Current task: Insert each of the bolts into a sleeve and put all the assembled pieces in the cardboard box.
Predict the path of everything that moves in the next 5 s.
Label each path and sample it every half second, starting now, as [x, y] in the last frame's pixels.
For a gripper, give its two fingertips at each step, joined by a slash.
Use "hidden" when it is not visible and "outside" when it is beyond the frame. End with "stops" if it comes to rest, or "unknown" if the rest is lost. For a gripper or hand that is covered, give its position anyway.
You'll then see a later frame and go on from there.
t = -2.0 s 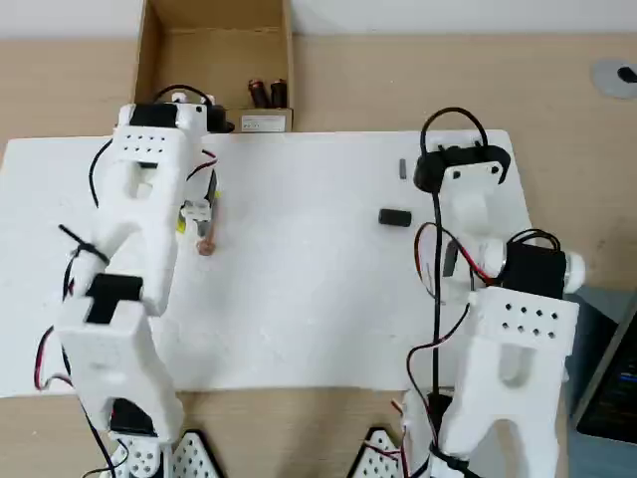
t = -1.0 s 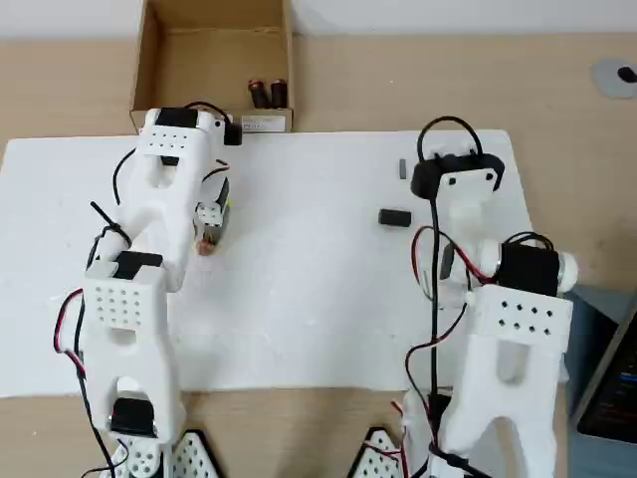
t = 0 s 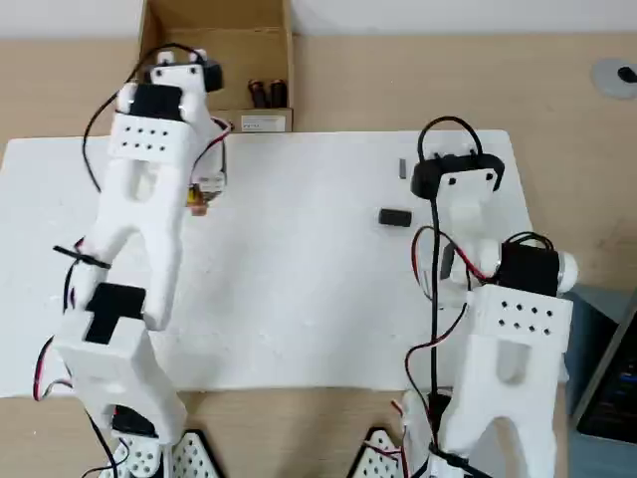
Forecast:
copper bolt: [202, 186] [152, 198] [125, 232] [119, 247] [128, 253] [137, 258] stops
left gripper: [192, 203]/[206, 200] [151, 215]/[165, 205] [134, 245]/[141, 229] [131, 248]/[137, 228] [130, 248]/[149, 216] [128, 248]/[160, 203] [119, 256]/[166, 235] [108, 265]/[166, 271] [106, 279]/[165, 293] [106, 284]/[163, 304] [110, 265]/[162, 286]

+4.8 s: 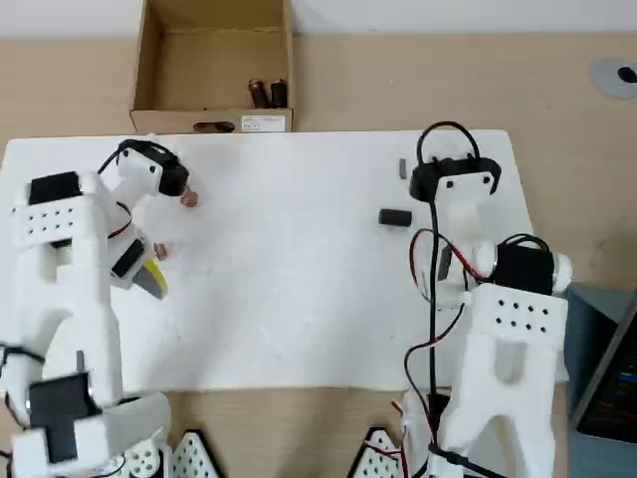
copper bolt: [137, 258] [137, 258] [136, 250] [136, 250] hidden hidden [146, 251] [157, 239] [177, 230] [204, 223] [217, 225]
black sleeve: hidden hidden hidden hidden hidden hidden [466, 247] hidden hidden [327, 273] [300, 294]
left gripper: [108, 279]/[162, 299] [114, 244]/[162, 266] [123, 239]/[156, 265] [127, 241]/[143, 258] [122, 238]/[134, 251] [132, 237]/[146, 247] [141, 240]/[159, 245] [147, 229]/[166, 228] [162, 219]/[180, 214] [187, 216]/[207, 208] [200, 219]/[220, 211]
right gripper: [449, 241]/[469, 243] [449, 241]/[469, 243] [438, 241]/[458, 241] [438, 241]/[458, 241] [439, 239]/[459, 239] [444, 240]/[466, 239] [452, 247]/[478, 244] [433, 255]/[460, 248] [379, 259]/[403, 250] [316, 278]/[338, 265] [289, 300]/[311, 284]

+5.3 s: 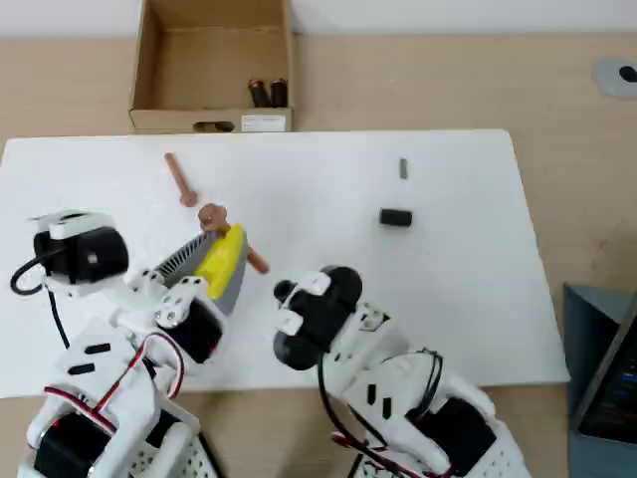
copper bolt: [234, 239] [260, 260] [254, 252] [251, 247] [257, 260] [266, 272] [278, 284] [299, 287] [336, 275] [372, 262] hidden
black sleeve: [294, 300] [293, 296] [292, 295] [290, 295] [290, 296] [289, 296] [288, 293] [301, 285] [336, 272] [371, 259] [370, 213]
left gripper: [218, 232]/[239, 225] [243, 250]/[265, 245] [237, 238]/[258, 234] [233, 231]/[253, 228] [238, 246]/[258, 242] [244, 258]/[270, 255] [251, 267]/[290, 268] [235, 270]/[276, 274] [183, 266]/[211, 268] [132, 263]/[146, 262] [128, 278]/[140, 277]
right gripper: [284, 307]/[305, 289] [282, 304]/[304, 285] [281, 304]/[303, 285] [281, 304]/[302, 285] [280, 304]/[302, 285] [280, 305]/[302, 286] [280, 304]/[302, 285] [293, 297]/[315, 280] [326, 282]/[350, 267] [360, 266]/[384, 254] [358, 219]/[384, 208]

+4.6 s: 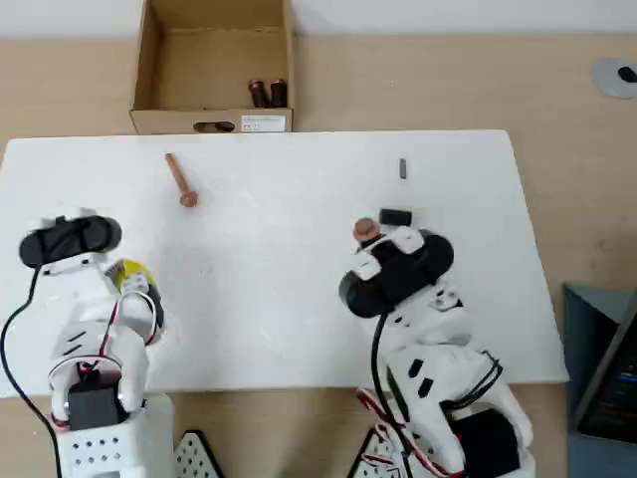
copper bolt: [379, 260] hidden [328, 91] [311, 72] hidden hidden [218, 123] stops
black sleeve: [378, 256] [368, 203] [342, 126] [310, 69] hidden hidden [222, 123] stops
left gripper: [121, 262]/[133, 261] [130, 282]/[142, 281] [133, 290]/[145, 289] stops
right gripper: [366, 263]/[391, 251] [356, 207]/[382, 197] [330, 131]/[356, 121] [300, 75]/[322, 65] [261, 78]/[280, 67] [239, 97]/[256, 83] [234, 110]/[260, 82] [243, 113]/[273, 79] [276, 118]/[304, 87] [331, 154]/[353, 123] [380, 204]/[391, 169]

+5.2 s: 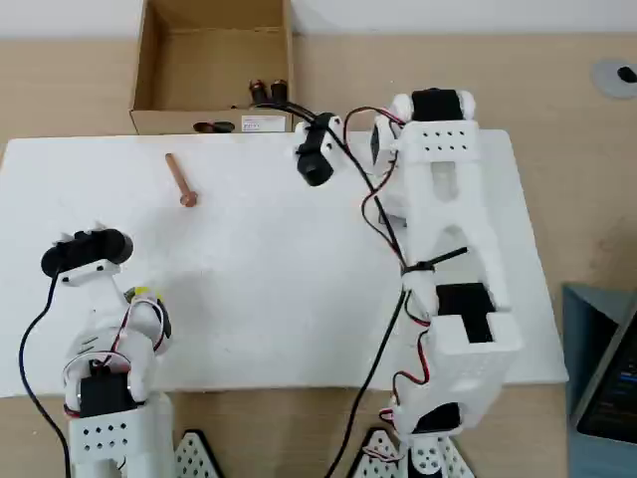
black sleeve: [395, 217] [395, 217] [394, 220] [393, 226] hidden hidden [411, 261] [420, 259] [428, 258] stops
left gripper: [133, 290]/[145, 289] [132, 290]/[144, 289] [133, 290]/[145, 289] [133, 290]/[145, 289] [133, 290]/[145, 289] [132, 290]/[144, 289] [115, 276]/[128, 274] [116, 234]/[136, 232] [119, 194]/[145, 191] [148, 176]/[179, 167] [163, 181]/[186, 175]
right gripper: [390, 221]/[395, 183] [397, 229]/[399, 196] [396, 231]/[397, 207] [395, 236]/[397, 218] [397, 240]/[406, 222] [400, 244]/[415, 225] [400, 268]/[424, 255] [409, 265]/[433, 254] [417, 262]/[441, 254] stops

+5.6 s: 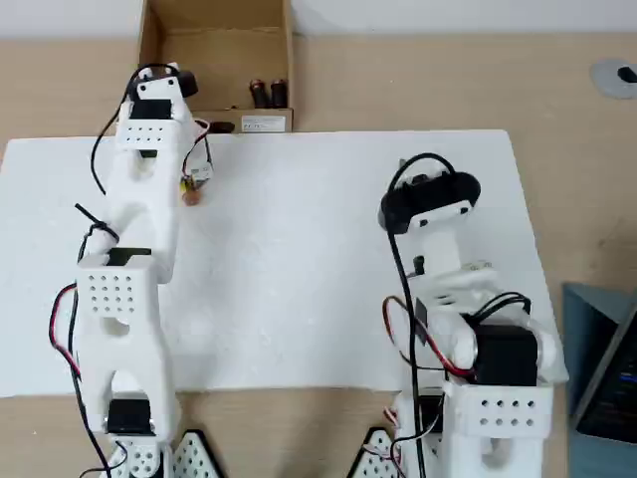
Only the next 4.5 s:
copper bolt: [184, 178] [166, 172] [126, 177] [107, 208] [113, 229] [116, 233] [116, 233] hidden [116, 233] [116, 233]
left gripper: [182, 187]/[195, 184] [163, 182]/[175, 177] [128, 186]/[137, 177] [116, 214]/[120, 201] [121, 228]/[127, 200] [109, 209]/[123, 154] [91, 199]/[128, 159] [82, 218]/[154, 234] [80, 219]/[148, 276] [80, 217]/[135, 286]

